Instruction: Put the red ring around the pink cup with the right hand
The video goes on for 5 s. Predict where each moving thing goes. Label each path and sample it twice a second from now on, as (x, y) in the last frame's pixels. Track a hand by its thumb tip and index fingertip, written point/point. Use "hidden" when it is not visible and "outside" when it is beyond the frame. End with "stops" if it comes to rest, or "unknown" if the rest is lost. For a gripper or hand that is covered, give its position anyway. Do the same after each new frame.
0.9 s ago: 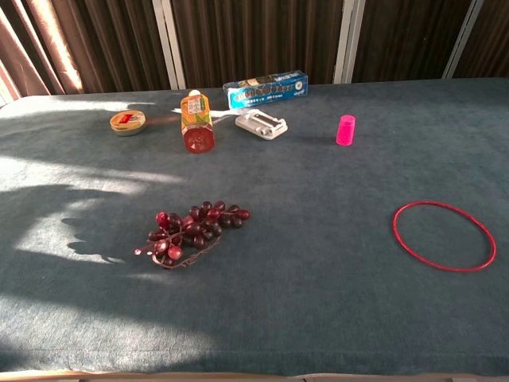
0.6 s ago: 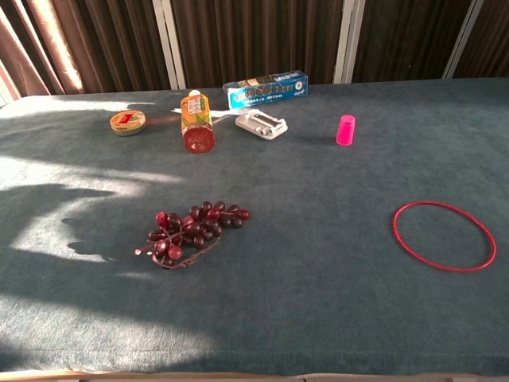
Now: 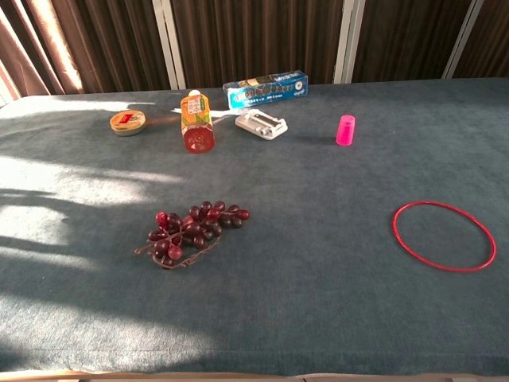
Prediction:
red plastic ring: (444, 236) (444, 236) (444, 236) (444, 236) (444, 236) (444, 235) (442, 233) (453, 223) (457, 202) (435, 152) (397, 116)
right robot hand: outside outside (489, 250)/(469, 232) (472, 262)/(463, 250) (467, 270)/(458, 257) (466, 273)/(459, 261) (467, 271)/(461, 261) (467, 269)/(464, 260) (460, 253)/(461, 245) (429, 193)/(431, 187) (382, 145)/(385, 140)

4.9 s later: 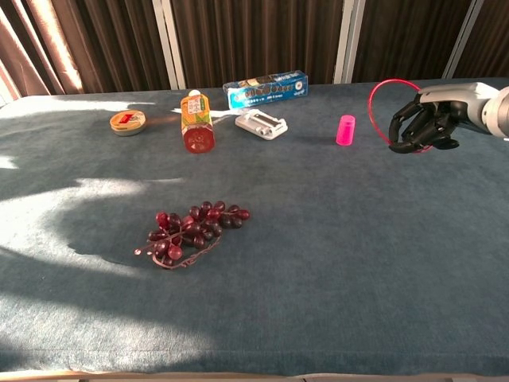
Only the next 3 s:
red plastic ring: (406, 116) (363, 115) (343, 124) (339, 131) (333, 143) stops
right robot hand: (391, 147)/(394, 142) (346, 137)/(349, 132) (325, 142)/(328, 138) (323, 148)/(326, 142) (321, 151)/(323, 144) (328, 135)/(327, 120) (462, 122)/(454, 85)

